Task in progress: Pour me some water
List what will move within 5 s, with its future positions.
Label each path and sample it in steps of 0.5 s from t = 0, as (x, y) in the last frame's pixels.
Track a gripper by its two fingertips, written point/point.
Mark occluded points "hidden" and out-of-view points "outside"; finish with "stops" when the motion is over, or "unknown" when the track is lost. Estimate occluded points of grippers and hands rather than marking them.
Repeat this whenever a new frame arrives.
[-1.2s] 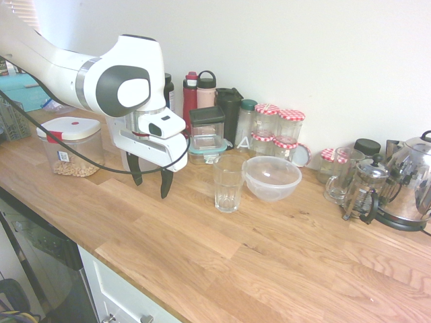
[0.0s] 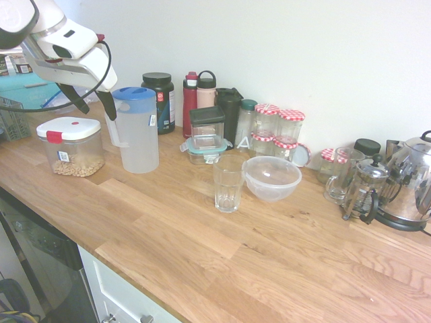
translucent pitcher with blue lid: (135, 130) (135, 130) (136, 130) (137, 129) (135, 128) (122, 131) (158, 150) (207, 173) (256, 196) (270, 194) (283, 193)
gripper: (114, 117)/(88, 111) (126, 123)/(104, 117) (127, 122)/(112, 119) (125, 121)/(118, 120) (124, 118)/(122, 117) (108, 111)/(106, 111) (127, 142)/(123, 142) (207, 178)/(203, 178) (279, 170)/(276, 170) (290, 155)/(287, 156) (295, 152)/(293, 153)

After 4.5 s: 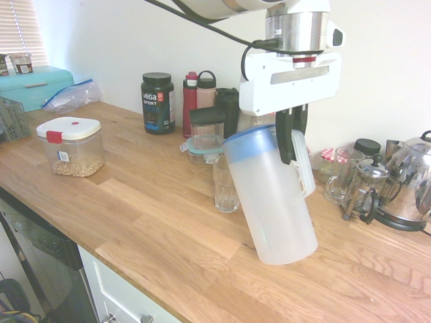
translucent pitcher with blue lid: (271, 194) (284, 193) (284, 185) (282, 175) (271, 140) (248, 121) (175, 98) (141, 112) (145, 120) (144, 125) (138, 130)
gripper: (290, 155)/(288, 156) (295, 151)/(293, 152) (292, 144)/(291, 145) (286, 137)/(284, 138) (289, 105)/(286, 106) (287, 91)/(284, 91) (190, 72)/(186, 71) (125, 104)/(122, 103) (132, 111)/(131, 111) (130, 115)/(128, 114) (124, 123)/(123, 123)

